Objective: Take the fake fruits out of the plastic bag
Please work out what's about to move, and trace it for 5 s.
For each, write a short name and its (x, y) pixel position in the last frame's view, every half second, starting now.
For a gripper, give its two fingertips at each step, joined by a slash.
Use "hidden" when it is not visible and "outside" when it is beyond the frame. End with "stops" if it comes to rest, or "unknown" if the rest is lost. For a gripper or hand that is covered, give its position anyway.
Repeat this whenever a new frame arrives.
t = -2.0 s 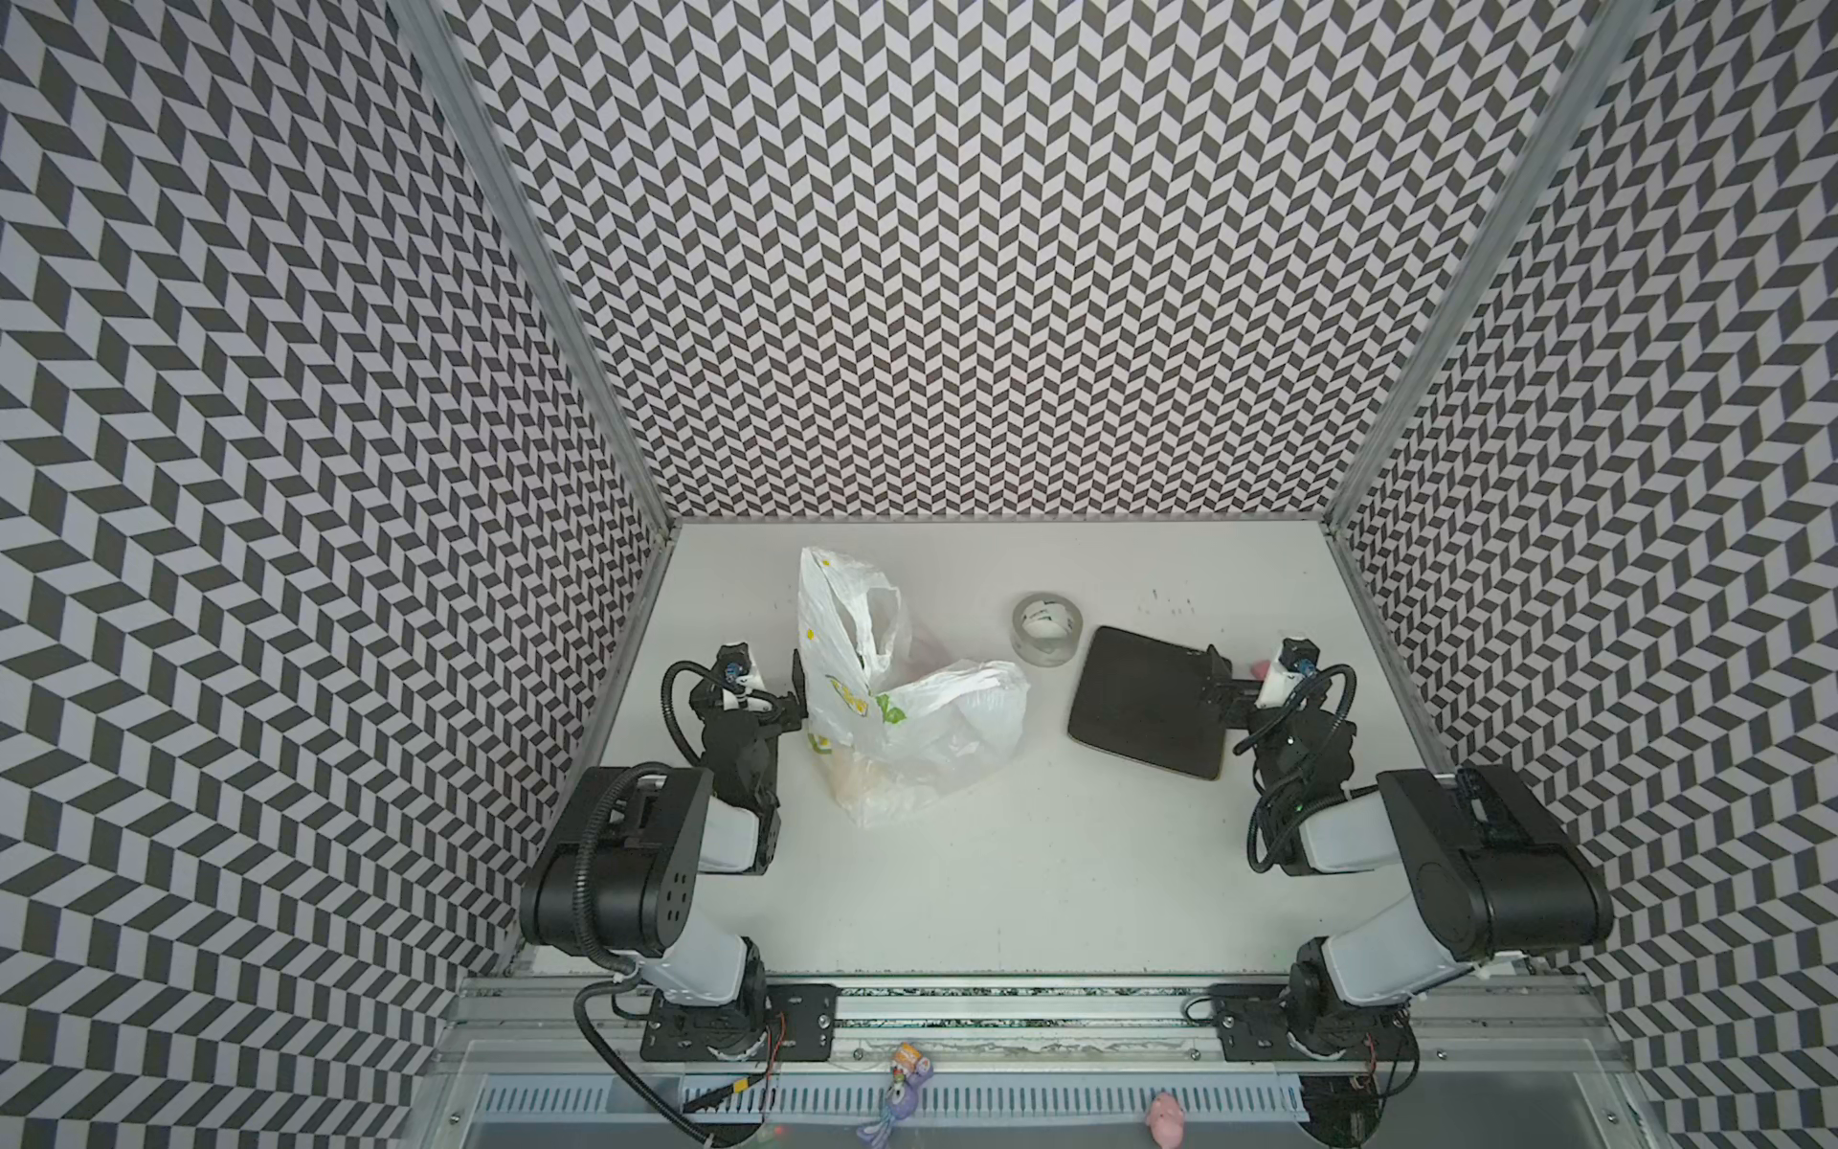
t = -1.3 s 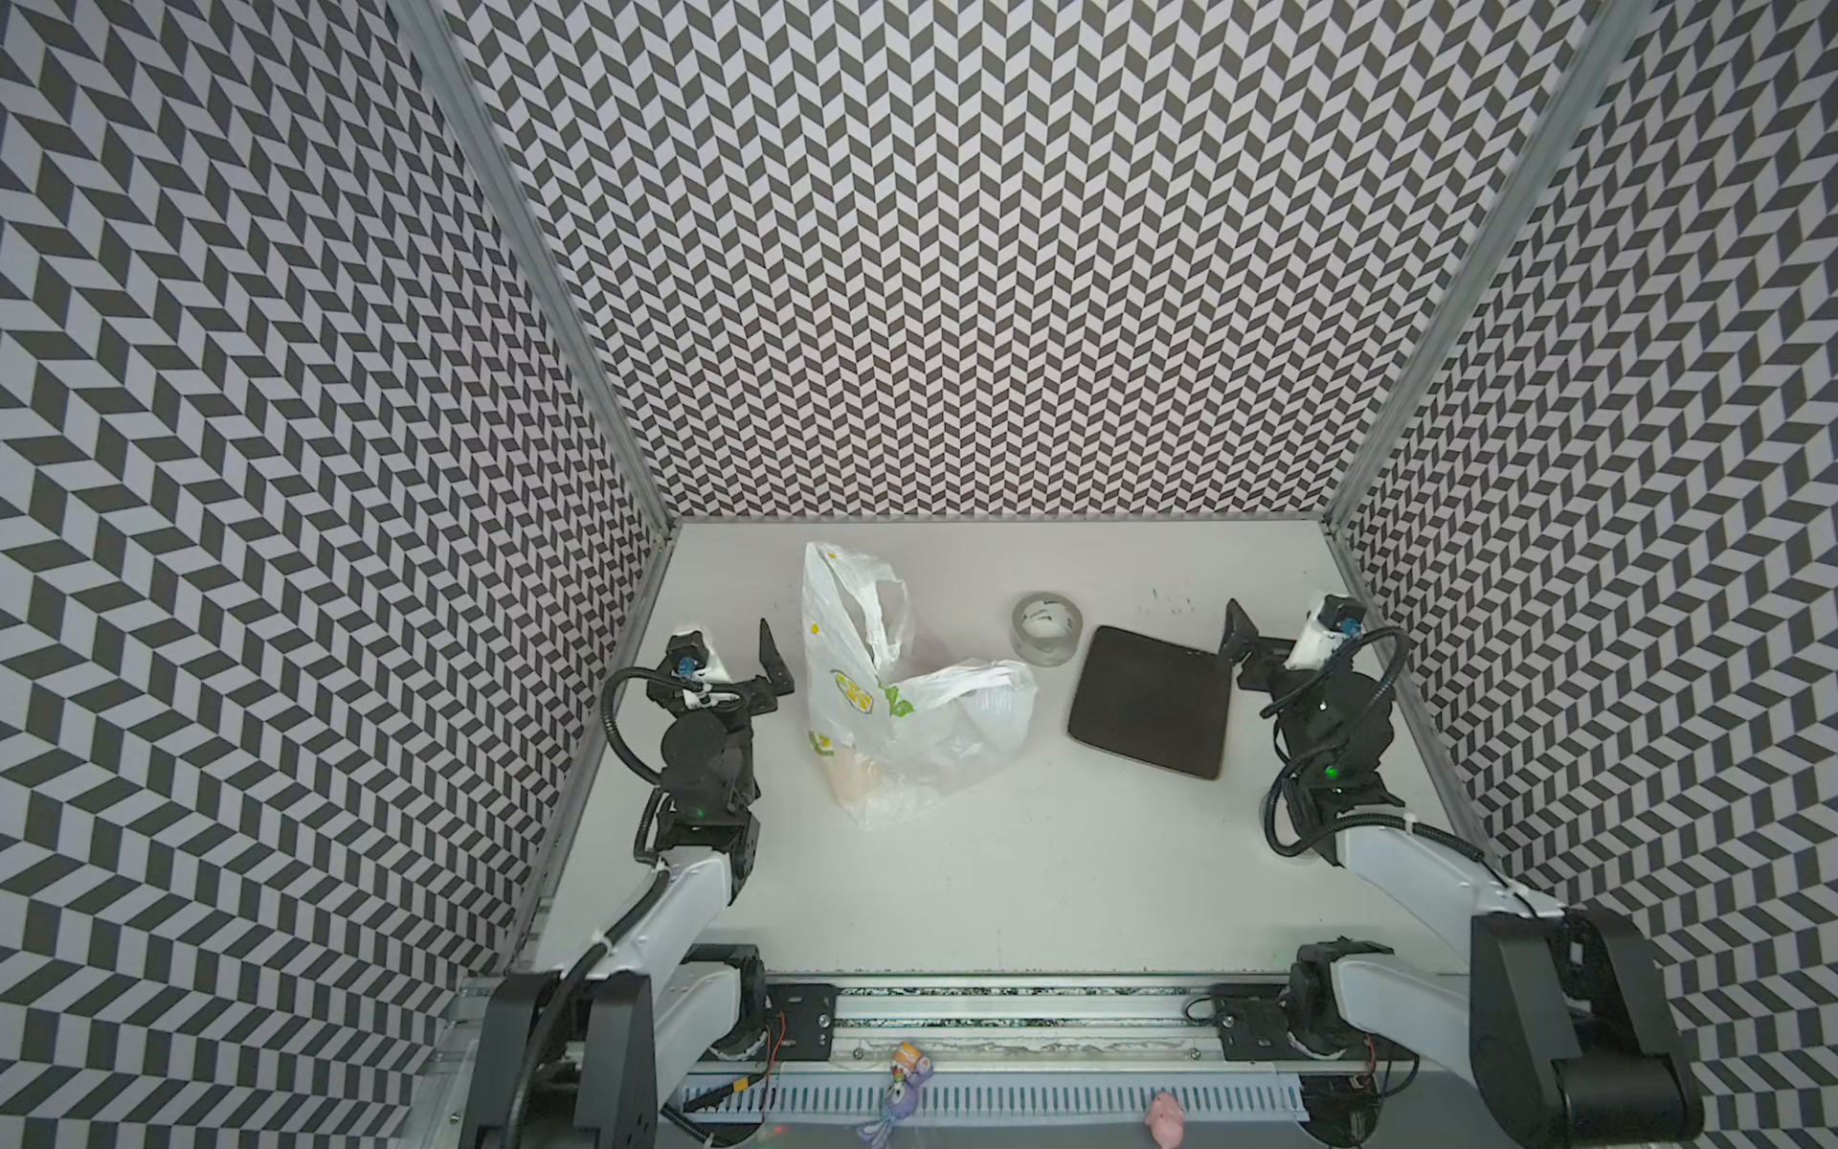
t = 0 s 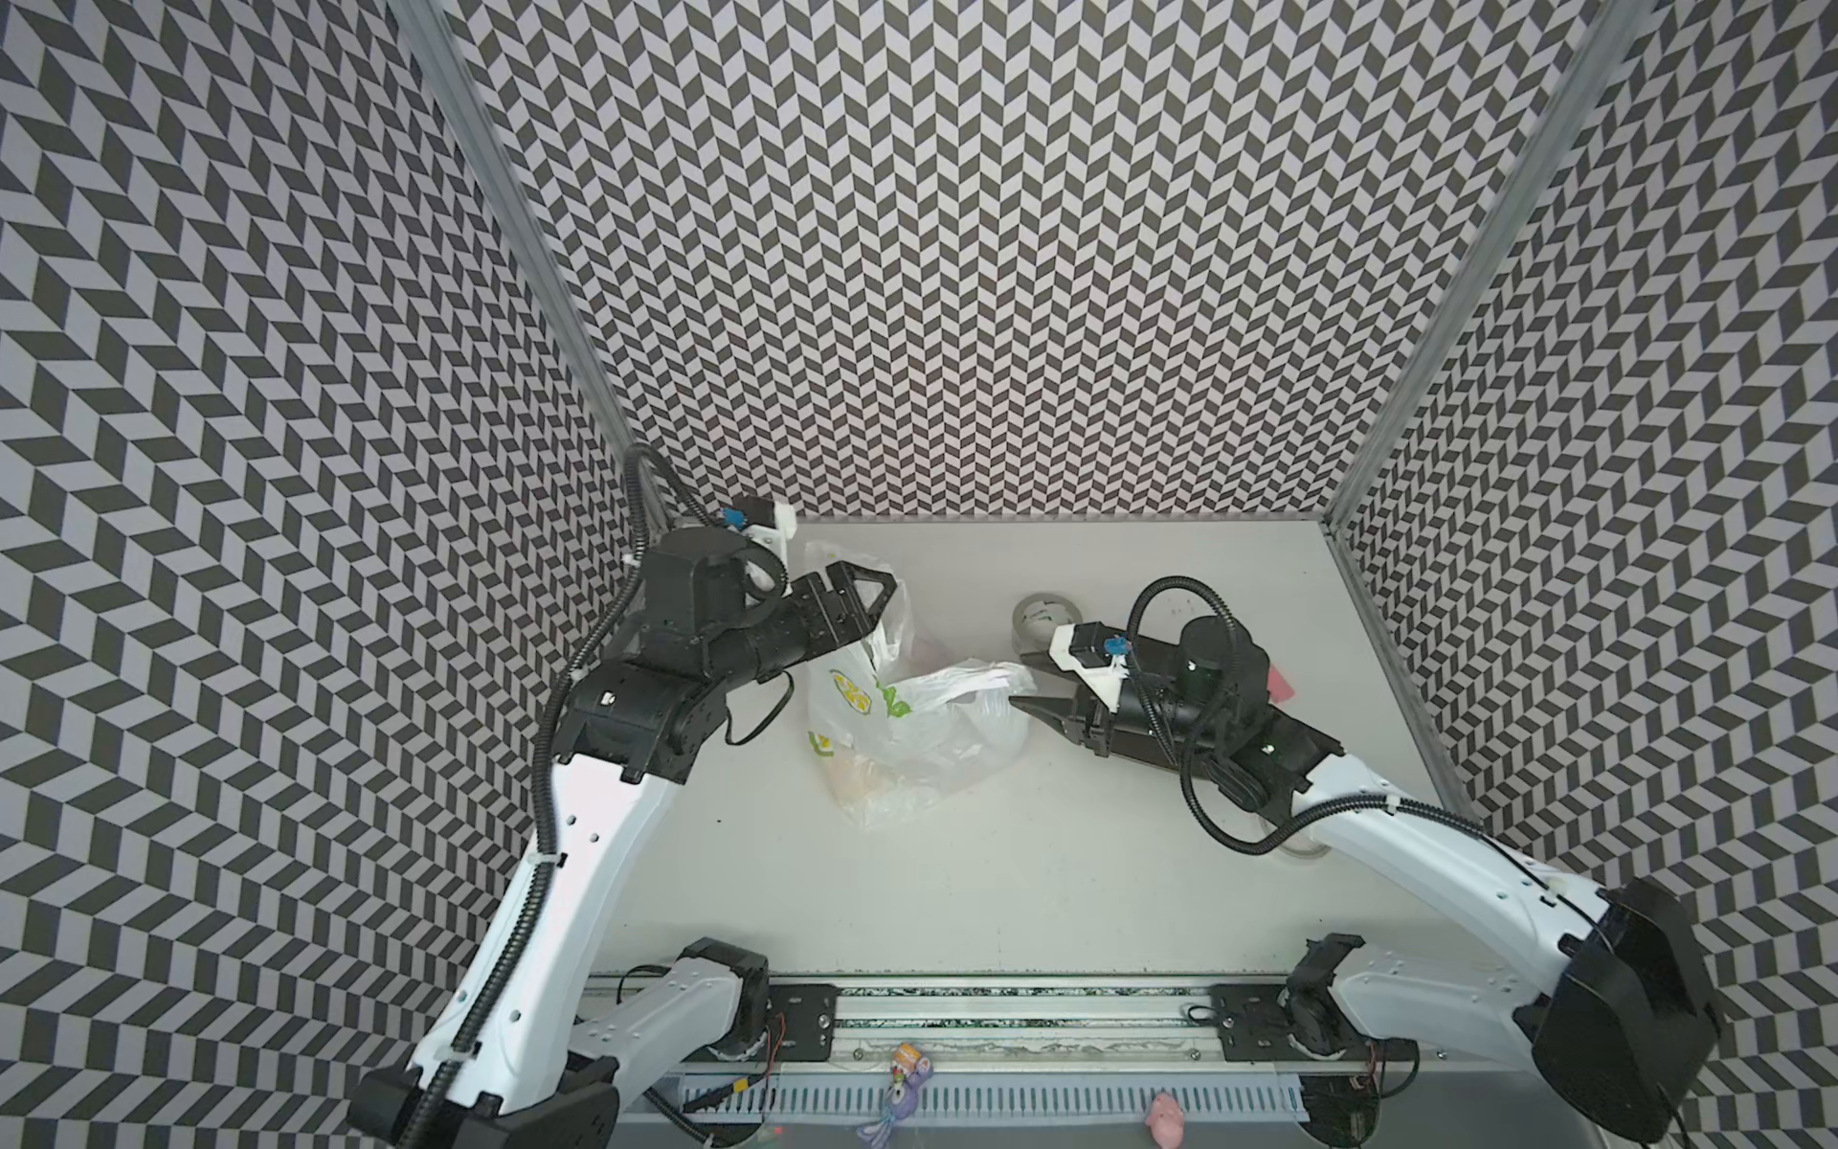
white plastic bag with lemon print: (902, 698) (895, 705) (899, 730) (899, 724) (899, 708) (908, 704) (899, 690) (902, 689) (910, 680) (935, 685) (949, 691)
robot's left gripper: (843, 603)/(893, 580) (884, 622)/(916, 608) (936, 565)/(937, 564) (935, 535)/(942, 529) (935, 545)/(942, 540) (921, 550)/(941, 537) (801, 581)/(867, 552) (834, 698)/(878, 683) (812, 554)/(814, 553) (907, 661)/(908, 661) (914, 659)/(916, 660)
robot's right gripper: (1009, 700)/(1018, 665) (979, 764)/(979, 763) (919, 928)/(916, 916) (988, 880)/(999, 769) (928, 672)/(979, 640) (923, 617)/(927, 616) (920, 607)/(920, 607) (923, 601)/(924, 601) (922, 562)/(923, 562) (1001, 616)/(1023, 616) (1057, 708)/(1086, 672)

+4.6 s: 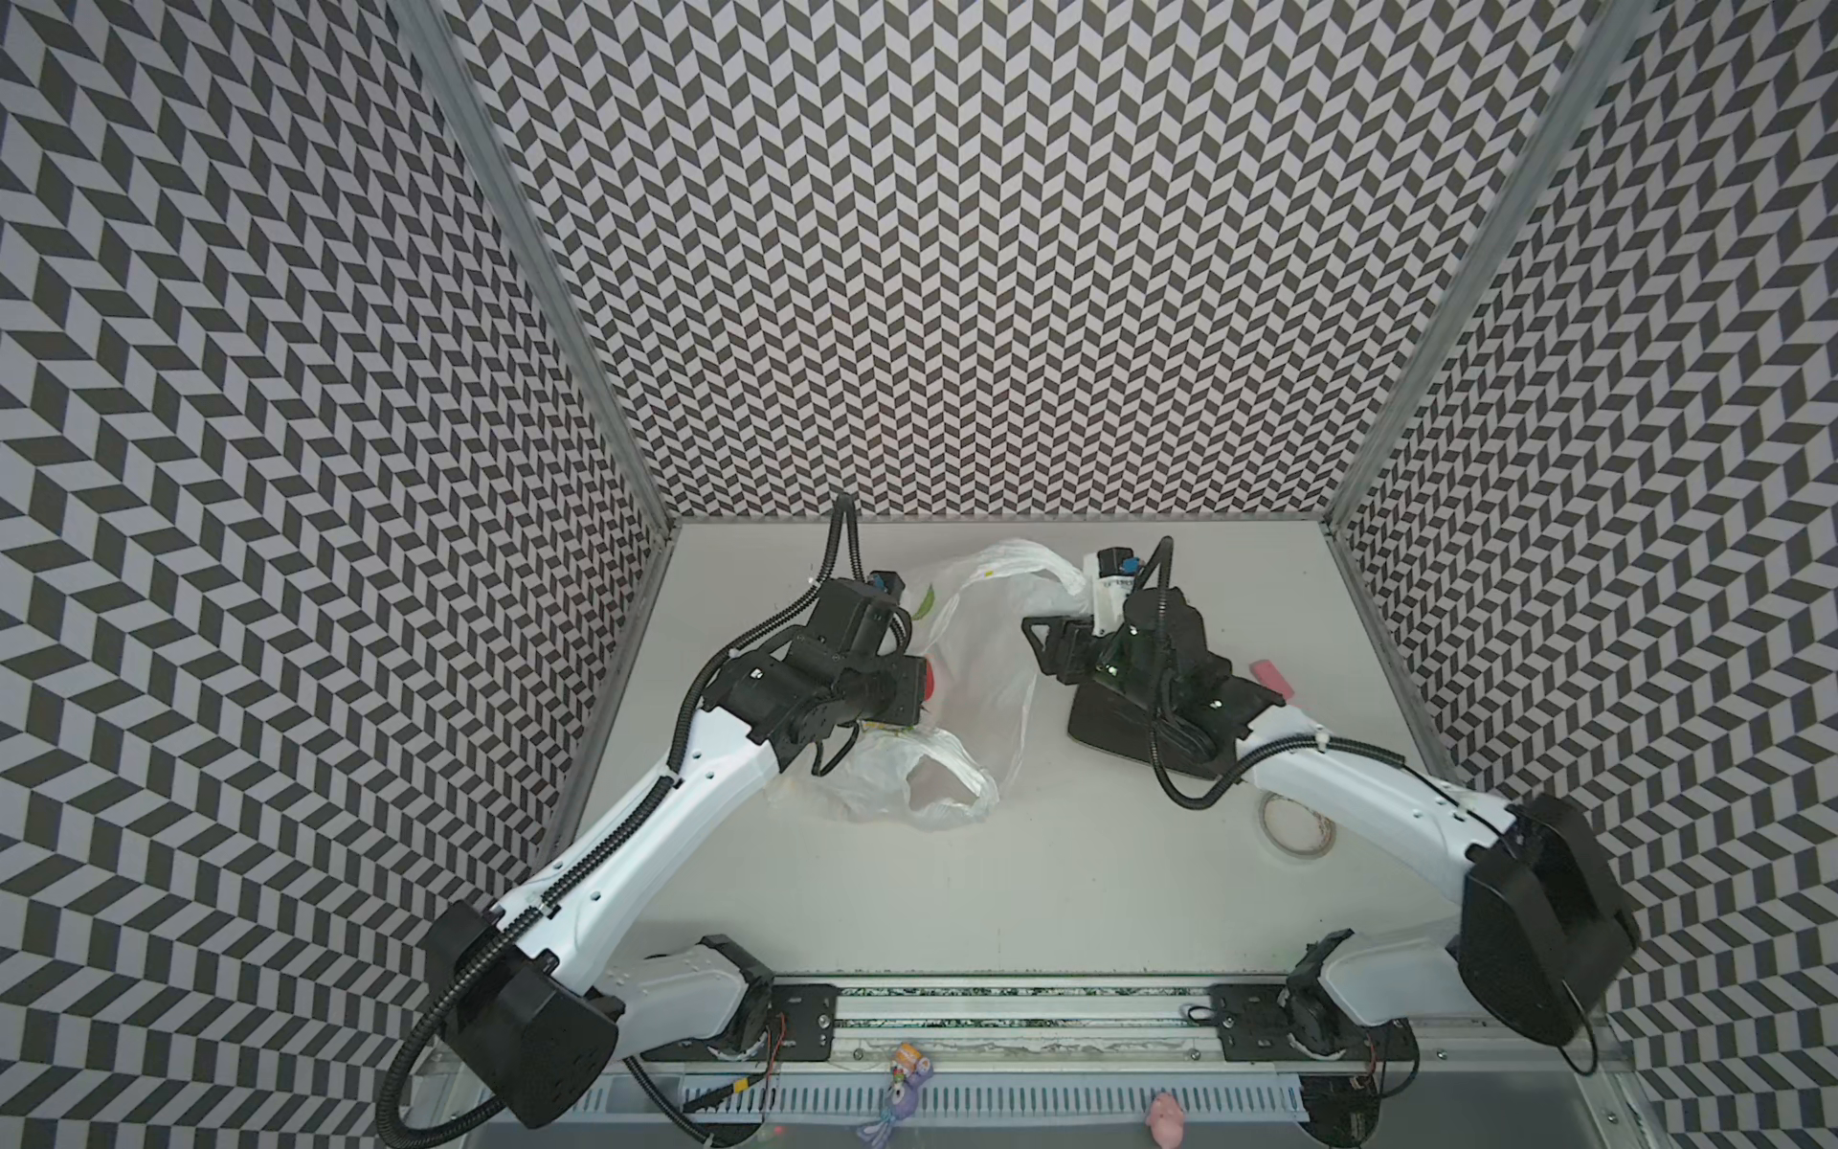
white plastic bag with lemon print: (942, 687) (951, 692) (955, 697) (956, 713) (958, 721) stops
orange-red fake strawberry: hidden hidden (913, 721) (913, 727) hidden hidden hidden hidden hidden hidden (948, 751)
robot's left gripper: (912, 680)/(913, 680) (916, 662)/(918, 662) (913, 667)/(914, 667) (913, 683)/(915, 684) (918, 703)/(920, 703) (923, 723)/(925, 724) (920, 725)/(922, 725) (922, 728)/(924, 728) (921, 726)/(923, 726) (921, 723)/(923, 723) (923, 695)/(924, 695)
robot's right gripper: (1022, 624)/(1057, 622) (1023, 794)/(1041, 739) (1005, 798)/(1010, 785) (906, 947)/(906, 934) (972, 946)/(980, 855) (955, 803)/(980, 775) (909, 746)/(946, 742) (885, 722)/(924, 738) (883, 718)/(917, 735) (899, 723)/(925, 733) (926, 748)/(952, 744)

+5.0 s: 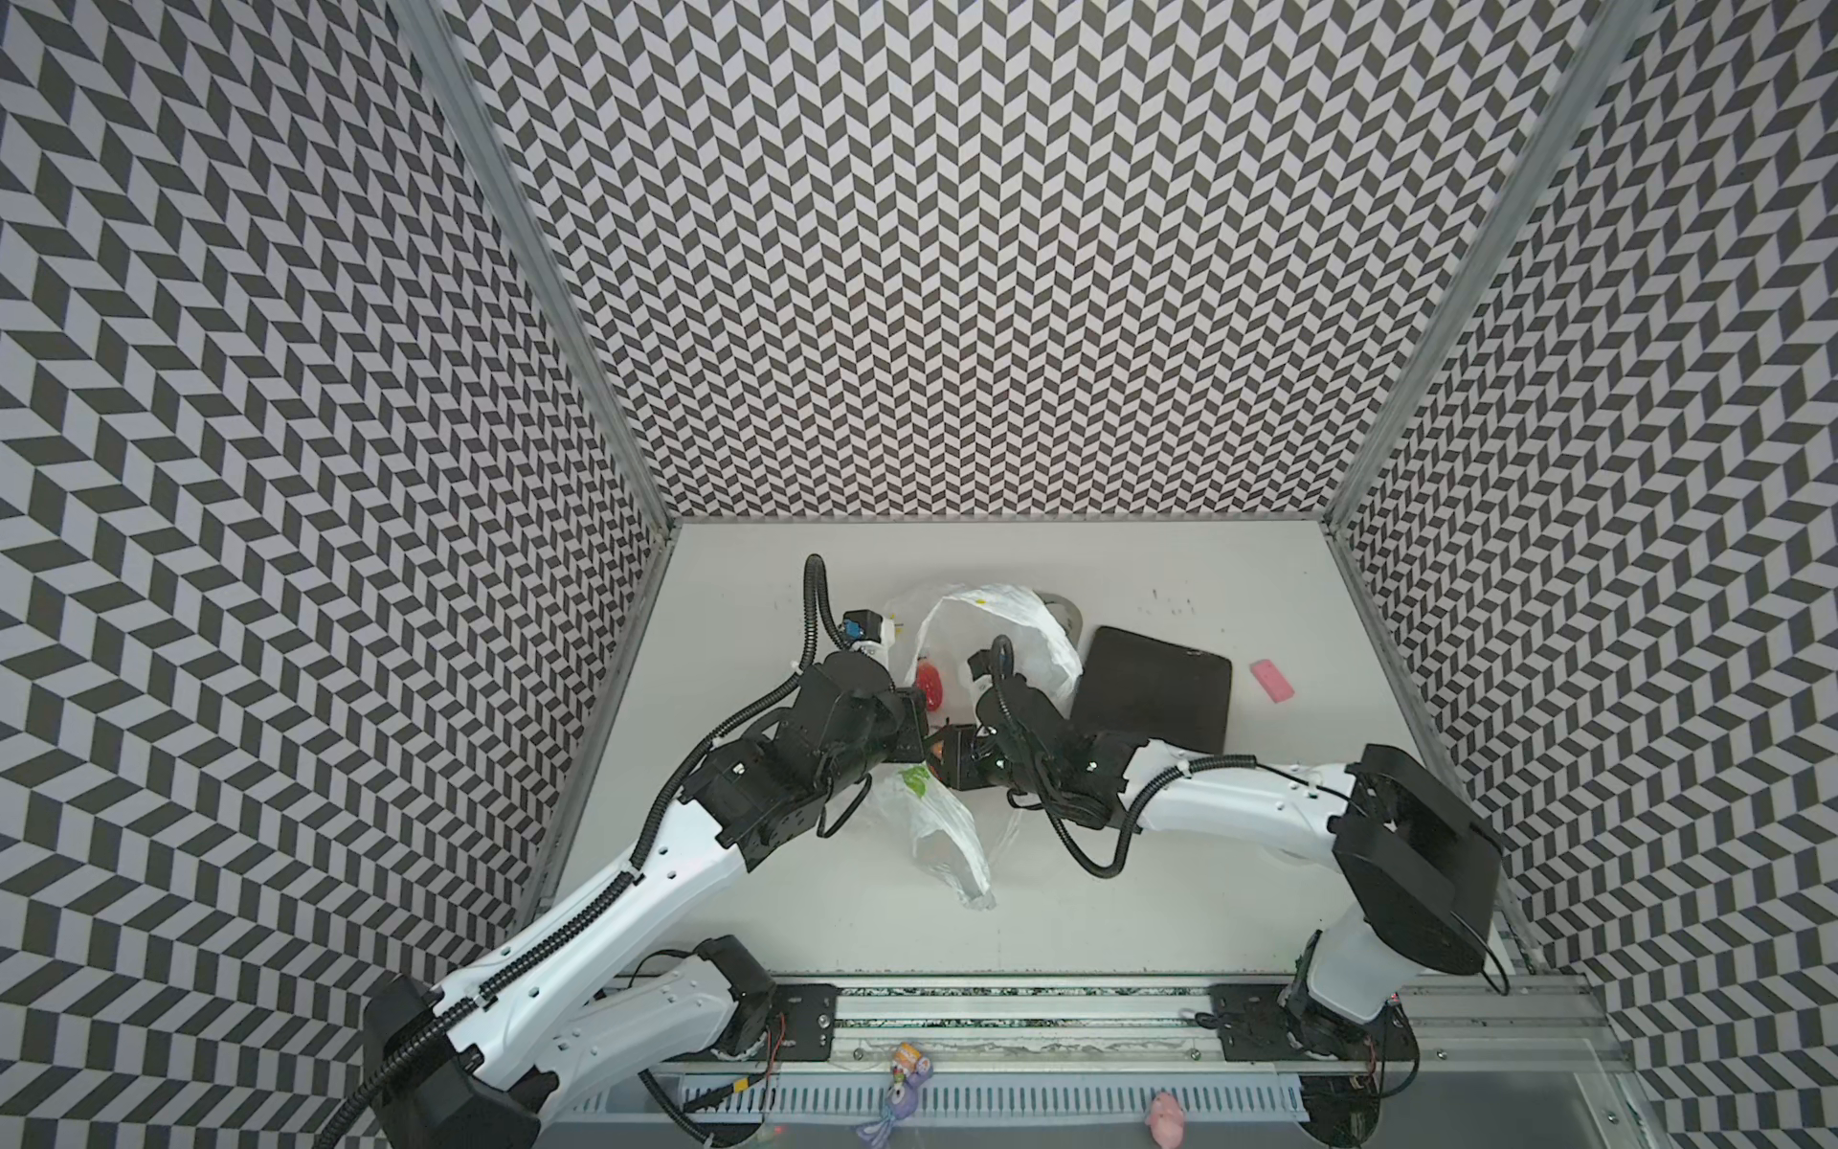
orange-red fake strawberry: (945, 750) (991, 776) (1058, 754) (1123, 728) hidden hidden hidden (1123, 646) stops
robot's right gripper: (924, 746)/(951, 743) (964, 778)/(985, 757) (1062, 761)/(1085, 741) (1129, 710)/(1161, 713) (1109, 658)/(1138, 658) (1108, 623)/(1135, 621) (1094, 629)/(1140, 623) (1120, 588)/(1169, 585) (1054, 696)/(1081, 671) (953, 759)/(974, 727) (911, 725)/(942, 705)

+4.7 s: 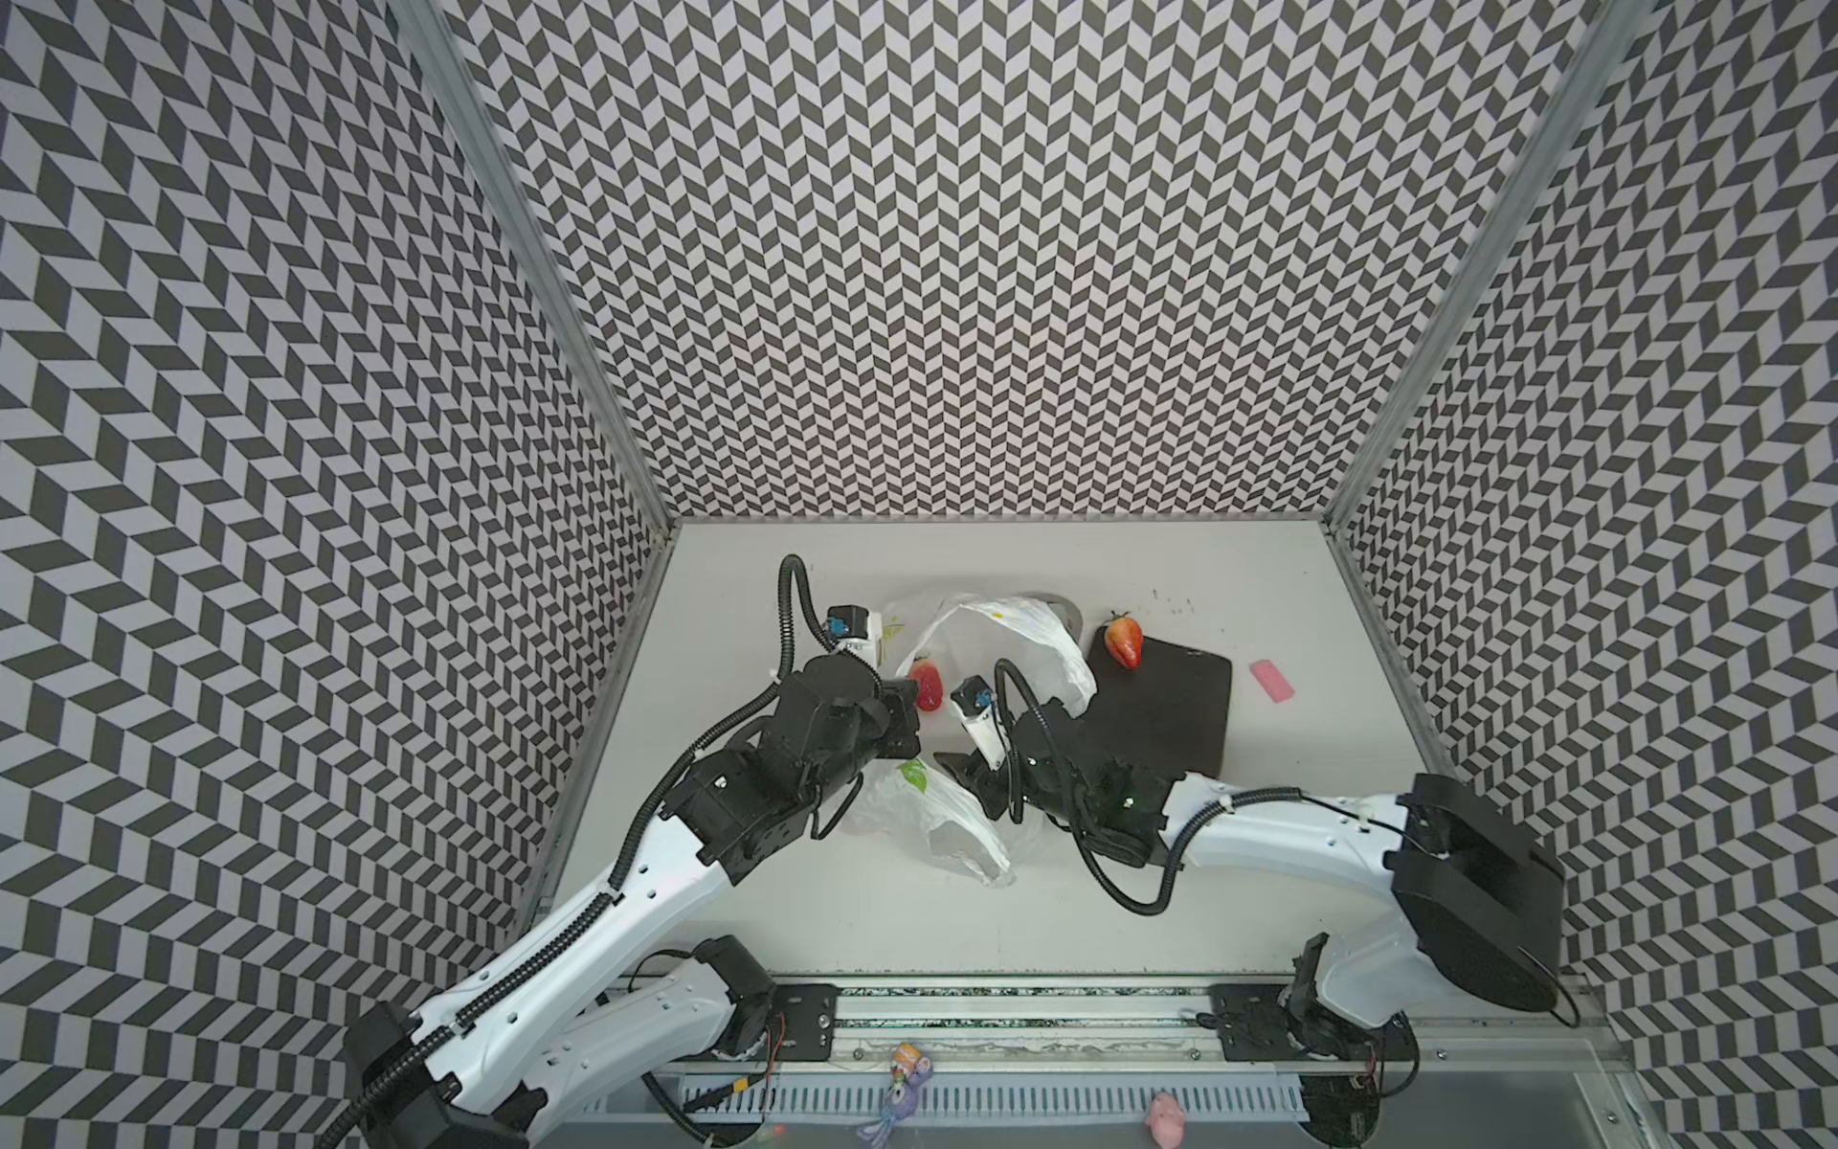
red fake strawberry: (925, 687) (919, 688) (919, 683) hidden hidden hidden (959, 753) (1005, 762) (1113, 762) (1165, 722) (1177, 681)
robot's right gripper: (938, 754)/(962, 727) (907, 709)/(943, 694) (903, 687)/(945, 678) (893, 666)/(937, 663) (896, 662)/(928, 660) (900, 689)/(927, 682) (910, 739)/(935, 723) (963, 760)/(985, 736) (1084, 757)/(1109, 738) (1167, 682)/(1197, 691) (1163, 629)/(1189, 642)

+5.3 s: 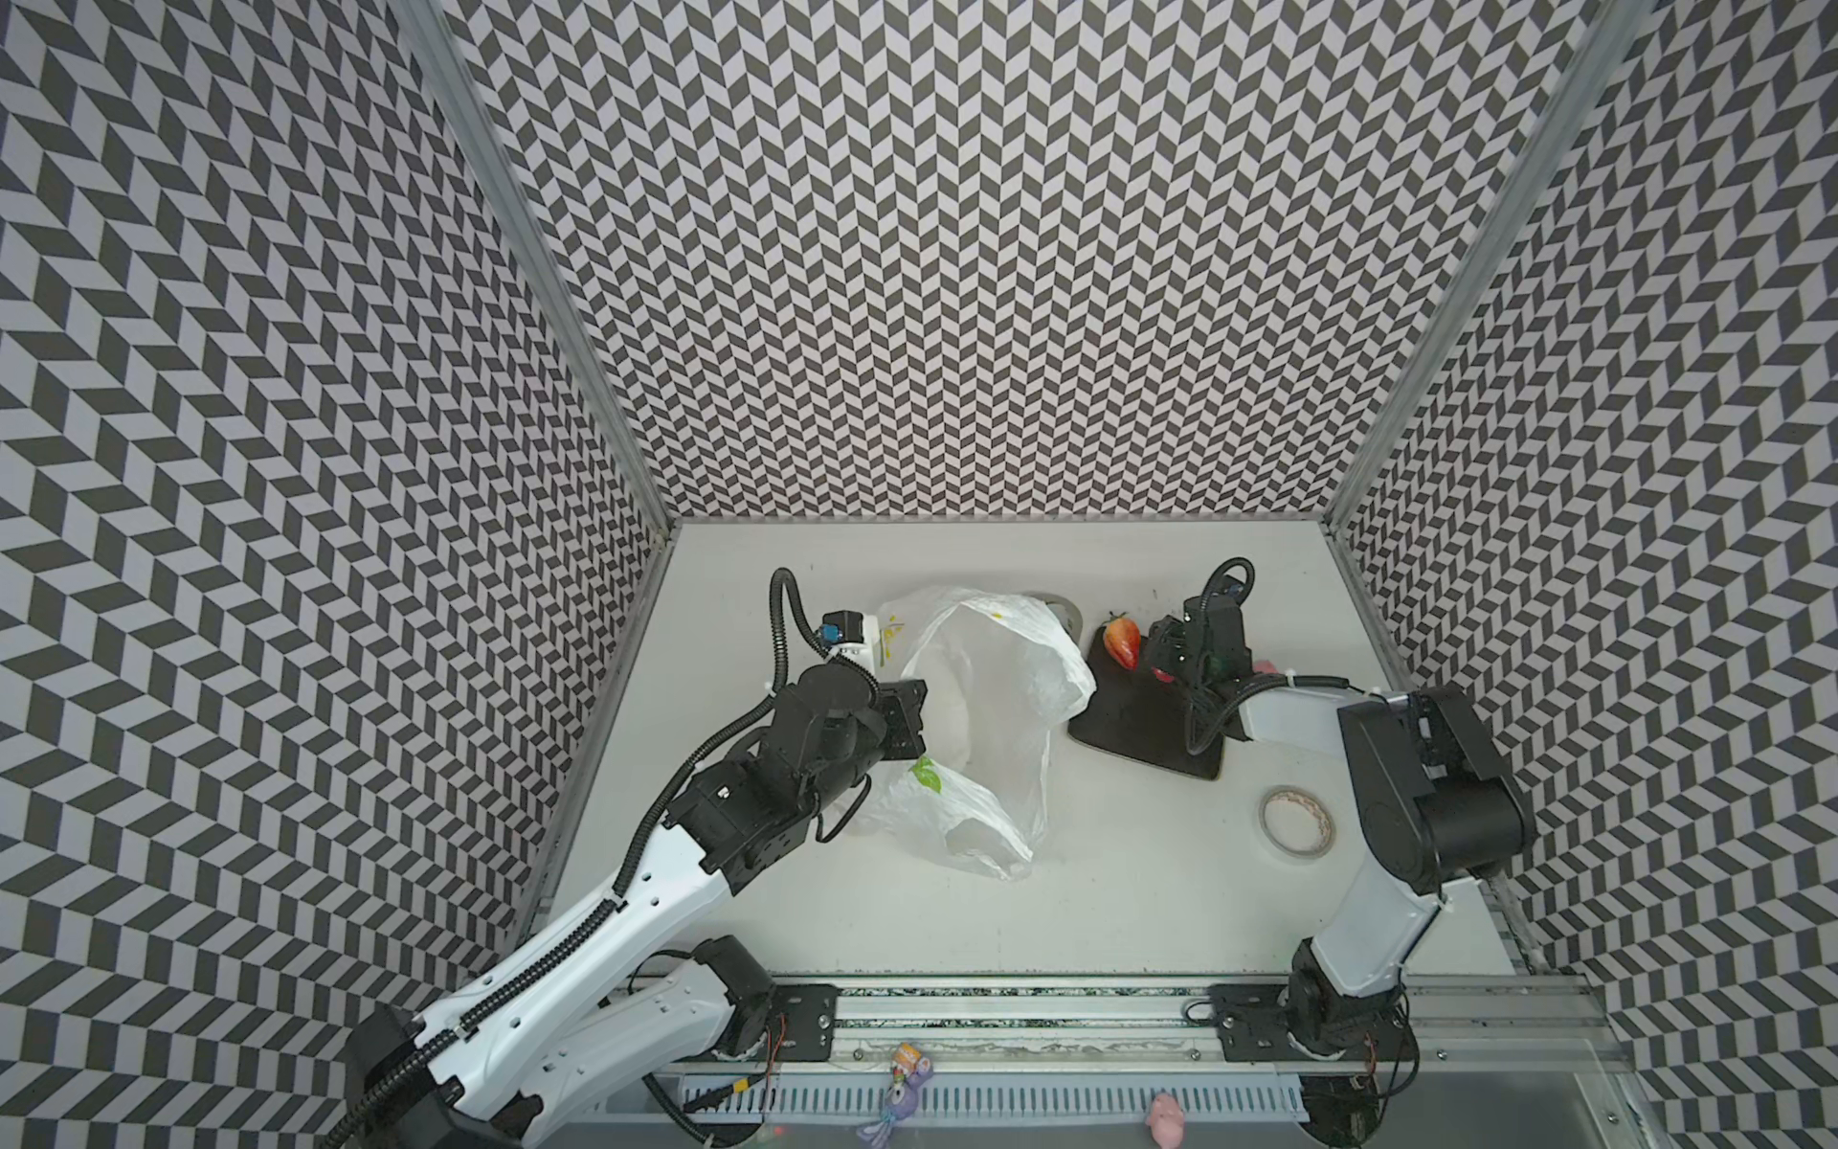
robot's left gripper: (923, 685)/(924, 685) (923, 685)/(925, 684) (925, 683)/(926, 683) (927, 686)/(929, 685) (926, 687)/(928, 687) (901, 692)/(930, 688) (765, 652)/(830, 610) (743, 783)/(786, 714) (785, 775)/(807, 740) stops
robot's right gripper: (1155, 628)/(1180, 641) (1146, 635)/(1179, 653) (1161, 619)/(1212, 649) (1175, 612)/(1219, 619) (1034, 771)/(1055, 730) (950, 781)/(970, 752) (912, 756)/(943, 741) (907, 745)/(946, 737) (894, 720)/(934, 718) (888, 710)/(922, 712) (894, 704)/(915, 705)

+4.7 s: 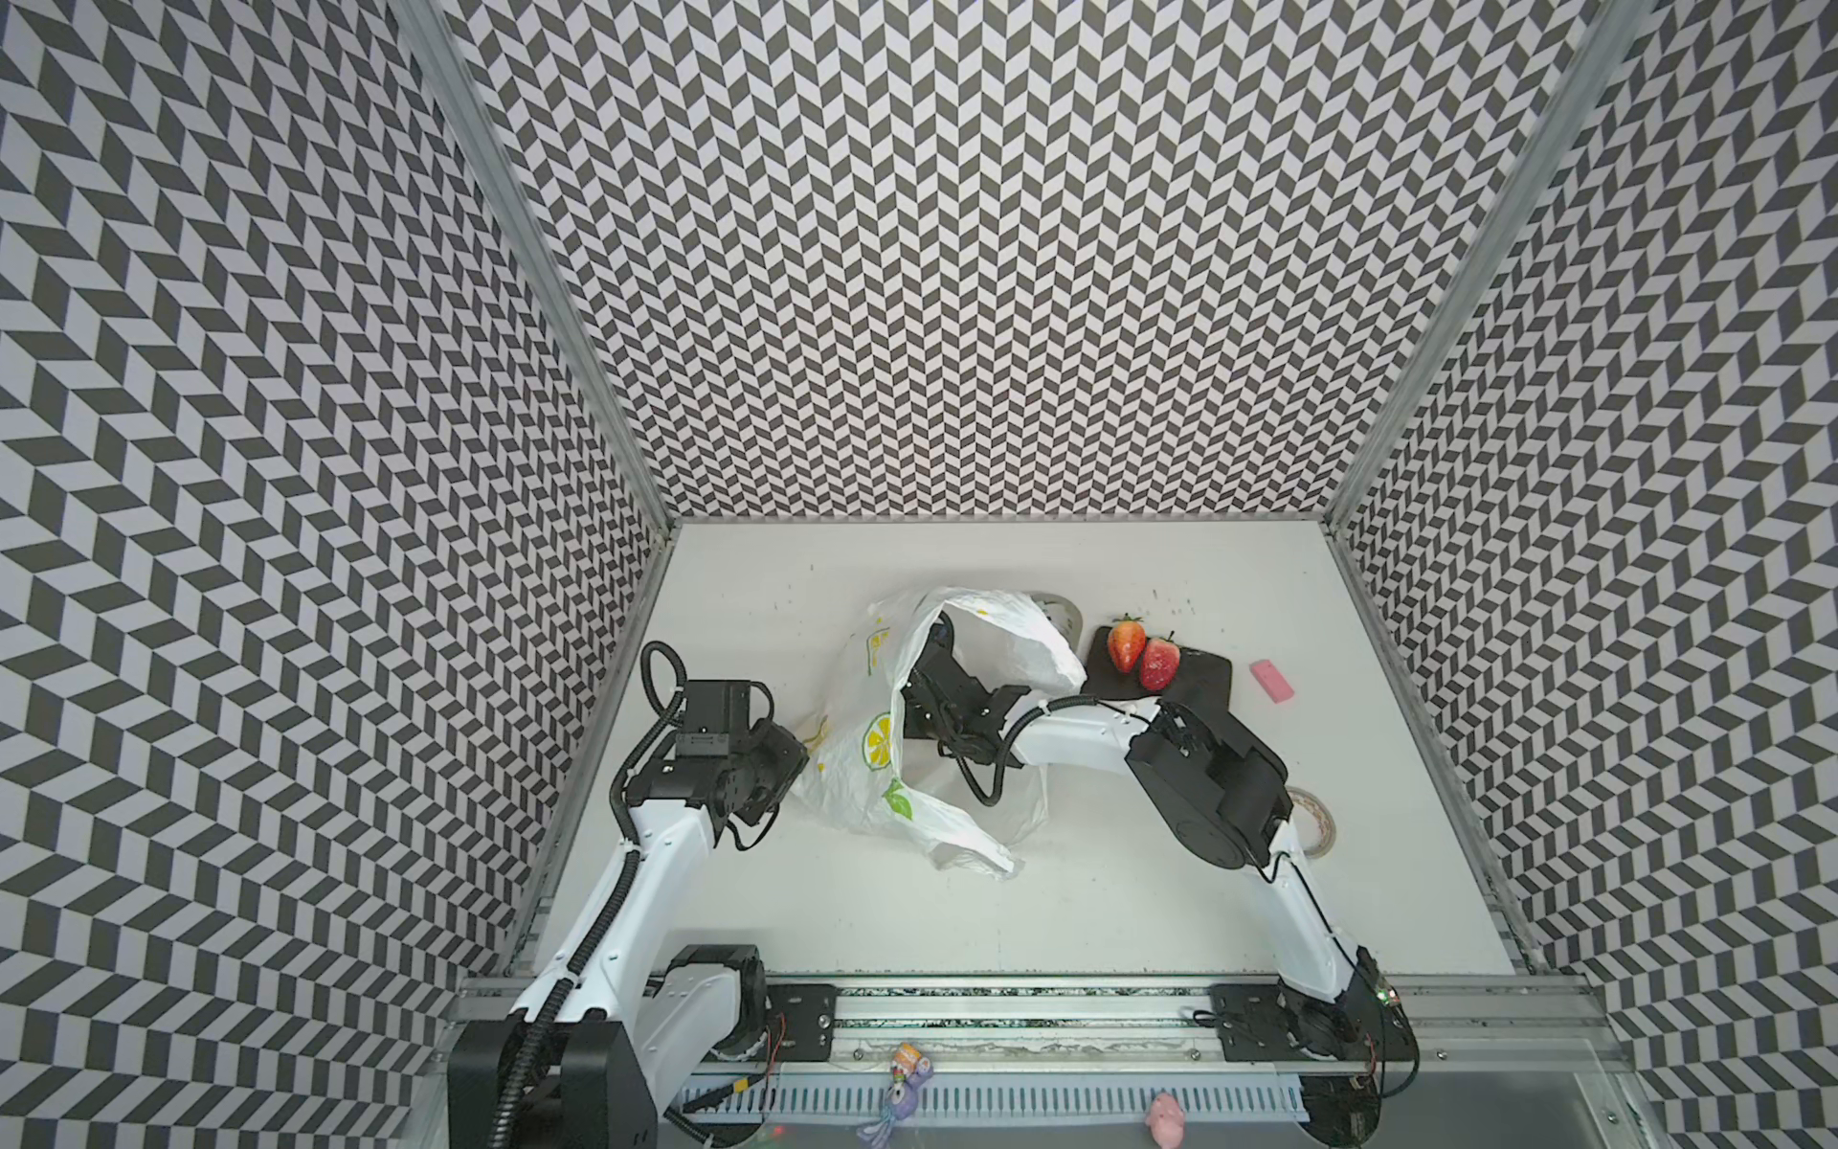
small round red fake fruit with stem: hidden hidden (976, 776) (1043, 793) (1169, 747) (1201, 711) hidden hidden (1192, 684) hidden hidden
robot's right gripper: (889, 704)/(915, 706) (910, 715)/(932, 714) (944, 766)/(962, 752) (1018, 807)/(1031, 781) (1136, 747)/(1155, 732) (1185, 685)/(1209, 695) (1190, 684)/(1210, 696) (1185, 665)/(1204, 678) (1187, 642)/(1227, 670) (1166, 632)/(1194, 639) (1058, 816)/(1075, 781)

